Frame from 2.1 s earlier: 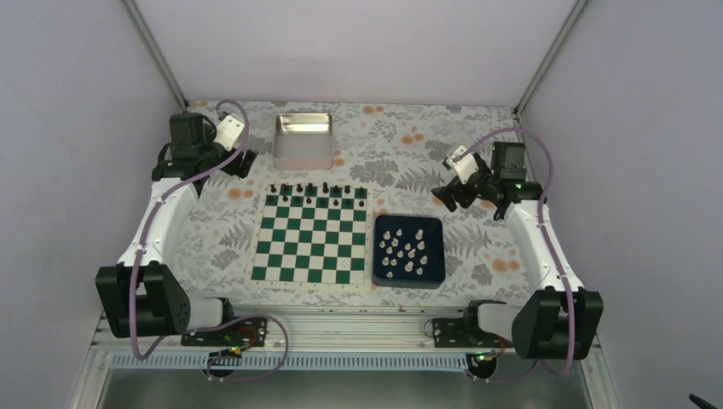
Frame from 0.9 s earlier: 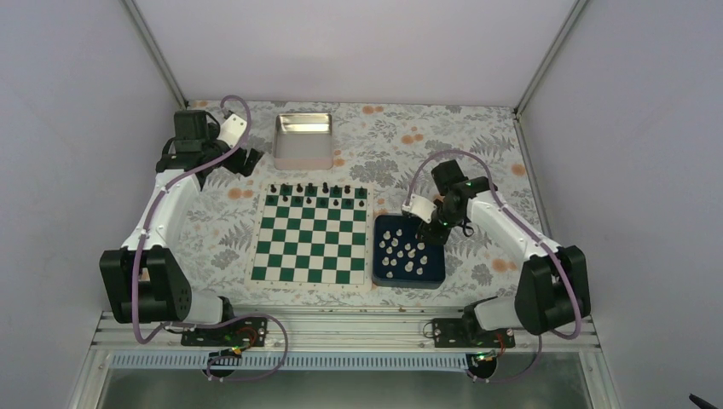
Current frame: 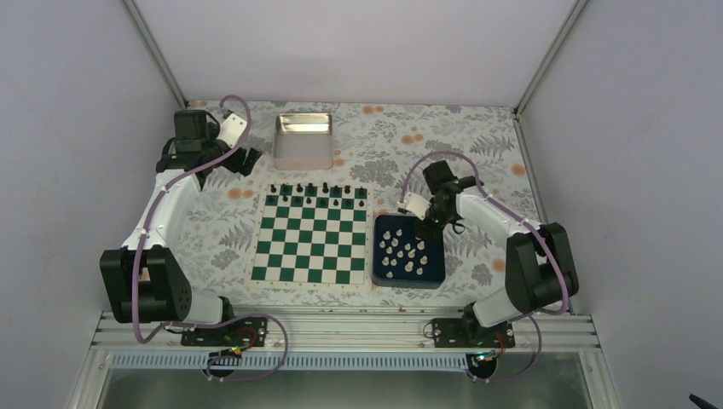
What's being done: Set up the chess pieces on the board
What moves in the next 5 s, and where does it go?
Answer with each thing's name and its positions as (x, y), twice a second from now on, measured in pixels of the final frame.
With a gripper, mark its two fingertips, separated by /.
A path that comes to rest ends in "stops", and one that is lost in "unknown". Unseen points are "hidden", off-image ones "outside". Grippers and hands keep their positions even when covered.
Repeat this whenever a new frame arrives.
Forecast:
robot's left gripper: (230, 133)/(260, 153) (230, 134)/(260, 153) (232, 136)/(261, 156) (227, 133)/(257, 153) (165, 132)/(203, 149) (134, 149)/(174, 161) stops
robot's right gripper: (417, 235)/(422, 228) (417, 238)/(422, 231) (419, 237)/(420, 234) (400, 209)/(401, 206) (306, 202)/(307, 199) (288, 257)/(288, 254) (305, 265)/(304, 263) (305, 271)/(304, 269) (302, 274)/(301, 271) stops

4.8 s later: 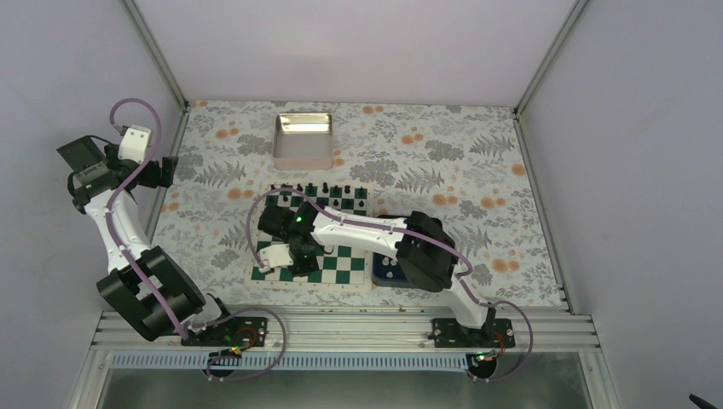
robot's right gripper: (298, 271)/(297, 269) (299, 273)/(299, 270) (300, 275)/(299, 268) (314, 254)/(312, 239) (382, 232)/(385, 221) (404, 246)/(408, 235) (408, 260)/(412, 250) (409, 268)/(412, 261) (409, 268)/(410, 264) (409, 267)/(410, 264) (401, 248)/(402, 245)

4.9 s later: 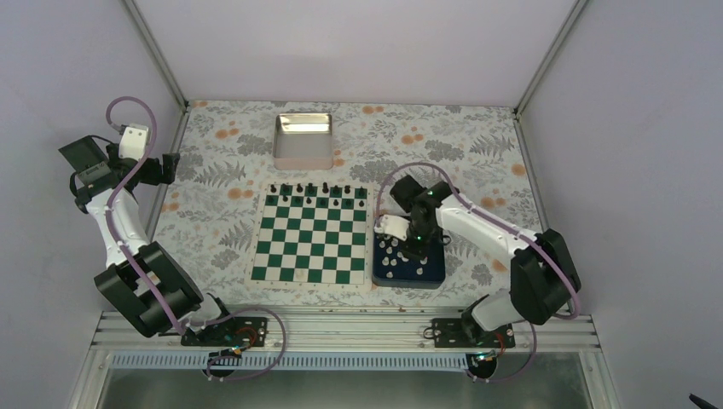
robot's left gripper: (140, 147)/(178, 156) (141, 147)/(179, 156) (141, 146)/(179, 156) (143, 148)/(180, 157) (143, 148)/(180, 157) (143, 147)/(181, 157) (149, 146)/(186, 157) (156, 144)/(192, 156) stops
robot's right gripper: (406, 256)/(407, 253) (352, 248)/(351, 244) (321, 268)/(320, 265) (314, 276)/(313, 273) (314, 276)/(313, 273) (314, 276)/(314, 273) (316, 280)/(313, 268) (339, 248)/(338, 229) (404, 257)/(407, 240) (410, 256)/(413, 240) (412, 255)/(416, 242)

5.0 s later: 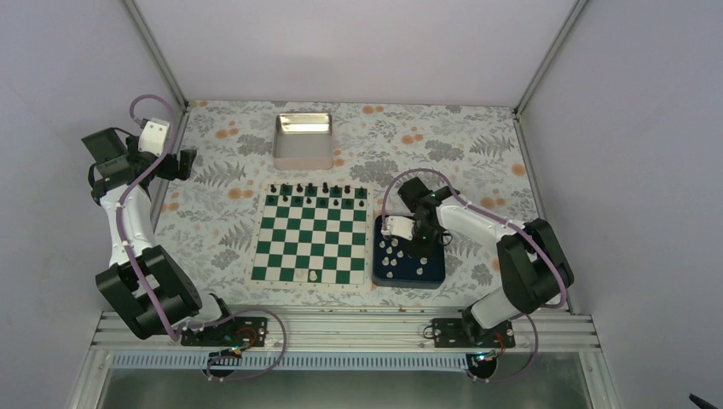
white chess piece: (411, 253) (411, 253) hidden hidden hidden (343, 277) stops
robot's right gripper: (413, 255)/(416, 243) (413, 254)/(413, 251) (404, 229)/(405, 227) (351, 249)/(351, 247) (342, 269)/(341, 267) (345, 277)/(345, 276) (345, 278)/(345, 276) (346, 280)/(344, 272) (364, 245)/(364, 229) (417, 239)/(421, 226) (420, 243)/(425, 231)

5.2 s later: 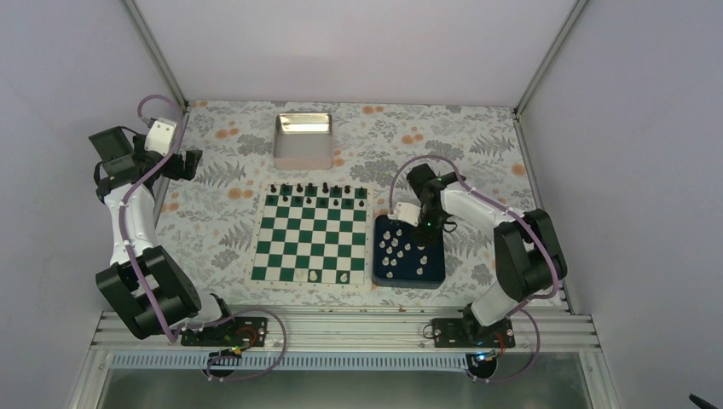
white chess piece: (421, 245) (421, 245) hidden hidden hidden hidden hidden hidden hidden hidden (329, 276)
robot's right gripper: (419, 244)/(423, 233) (422, 248)/(425, 240) (423, 242)/(423, 240) (365, 232)/(365, 230) (333, 273)/(332, 271) (329, 274)/(328, 272) (330, 273)/(329, 271) (330, 273)/(330, 270) (330, 274)/(330, 272) (331, 275)/(330, 271) (333, 265)/(330, 252)

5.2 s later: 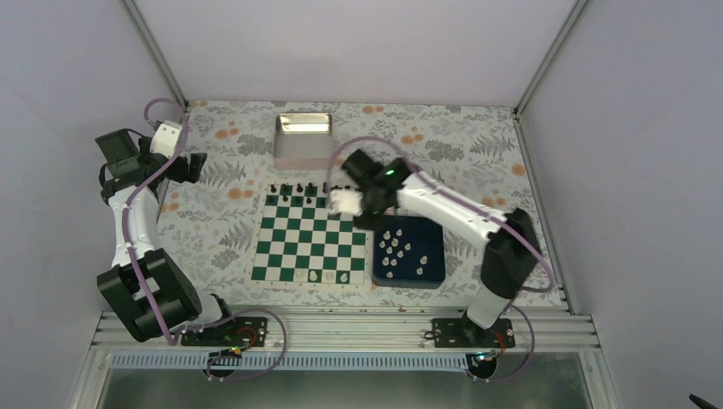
white chess piece: (424, 260) (424, 260) hidden hidden hidden hidden hidden hidden hidden hidden (357, 277)
robot's right gripper: (360, 227)/(361, 213) (421, 251)/(425, 237) (423, 261)/(426, 247) (425, 263)/(427, 255) (419, 245)/(420, 242) (368, 255)/(368, 252) (357, 273)/(356, 270) (358, 278)/(357, 275) (358, 280)/(357, 274) (363, 267)/(362, 252) (395, 244)/(397, 231)

